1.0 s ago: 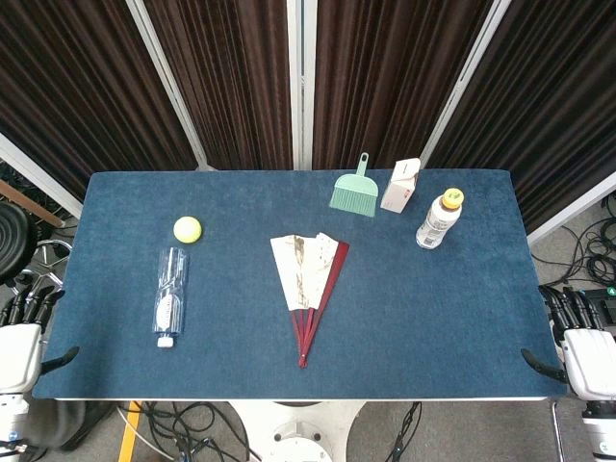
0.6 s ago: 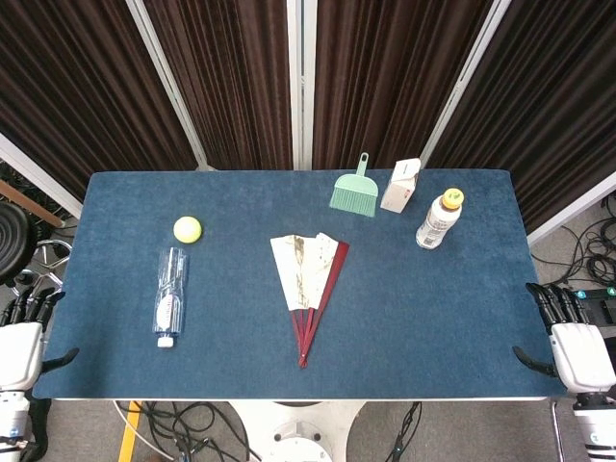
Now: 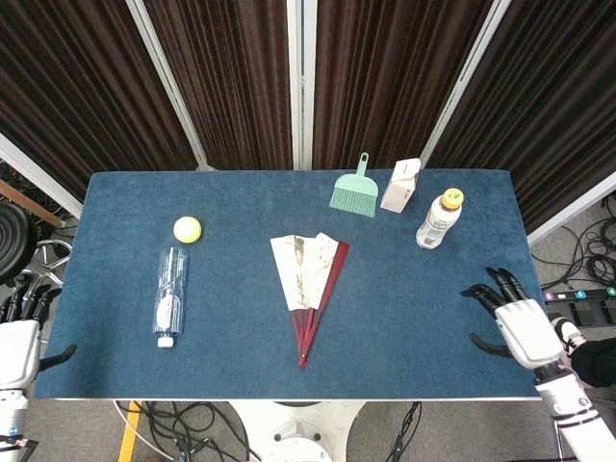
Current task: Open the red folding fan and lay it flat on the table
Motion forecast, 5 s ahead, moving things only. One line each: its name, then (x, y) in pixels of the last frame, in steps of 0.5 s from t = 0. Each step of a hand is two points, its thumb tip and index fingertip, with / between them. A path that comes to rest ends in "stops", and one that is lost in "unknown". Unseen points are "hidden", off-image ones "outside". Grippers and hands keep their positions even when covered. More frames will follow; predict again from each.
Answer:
red and white folding fan: (308, 284) (308, 284) (308, 284) (307, 283) (313, 276) (316, 264) (304, 259) (284, 264) (273, 264) (271, 264) (287, 258)
left robot hand: (76, 346)/(61, 290) (76, 346)/(60, 290) (74, 347)/(56, 291) (72, 346)/(54, 291) (87, 332)/(69, 275) (126, 306)/(111, 246) (180, 288)/(185, 229) (210, 286)/(240, 240) (222, 279)/(245, 251) (229, 275)/(236, 258) (215, 273)/(213, 258)
right robot hand: (471, 336)/(461, 294) (375, 315)/(353, 283) (338, 300)/(322, 280) (327, 299)/(314, 288) (318, 294)/(299, 282) (314, 283)/(294, 269) (306, 275)/(287, 254) (286, 273)/(269, 249) (274, 271)/(259, 247) (275, 270)/(261, 248) (304, 278)/(288, 256)

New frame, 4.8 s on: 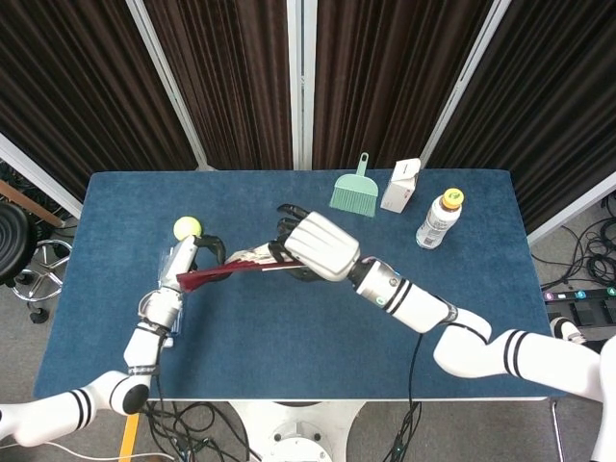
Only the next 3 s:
red and white folding fan: (280, 261) (296, 254) (305, 255) (313, 254) (310, 264) (310, 279) (311, 286)
left robot hand: (227, 274)/(222, 261) (197, 271)/(198, 253) (196, 266)/(193, 248) (202, 265)/(203, 240) (213, 274)/(223, 225) (219, 285)/(232, 225) (196, 278)/(200, 215)
right robot hand: (286, 269)/(271, 248) (332, 290)/(312, 269) (349, 296)/(332, 278) (362, 298)/(346, 282) (380, 304)/(352, 270) (407, 306)/(373, 256) (438, 305)/(411, 247)

